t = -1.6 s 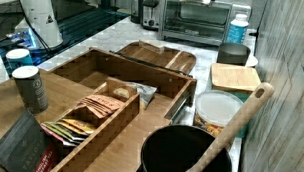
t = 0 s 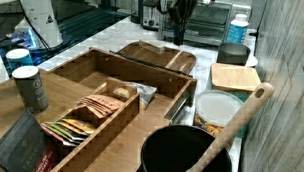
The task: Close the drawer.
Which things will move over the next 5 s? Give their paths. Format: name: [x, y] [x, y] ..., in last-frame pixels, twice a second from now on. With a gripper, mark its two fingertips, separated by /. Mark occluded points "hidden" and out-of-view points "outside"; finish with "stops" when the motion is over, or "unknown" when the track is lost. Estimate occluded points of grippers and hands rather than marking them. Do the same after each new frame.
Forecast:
wooden drawer with black handle: [124, 86] [124, 86] [124, 86] [124, 86] [120, 89] [116, 92] [107, 99] [95, 109] [84, 118] stops
white snack packet: [139, 93] [139, 93] [138, 93] [138, 94] [135, 97] [131, 100] [128, 103] hidden hidden hidden hidden
robot gripper: [176, 45]/[180, 45] [165, 63]/[169, 64] [162, 67]/[166, 67] [159, 70]/[163, 71] [153, 74]/[156, 75] [146, 77]/[150, 78] [140, 85]/[144, 86] [131, 93]/[136, 94] [120, 97]/[124, 98] stops

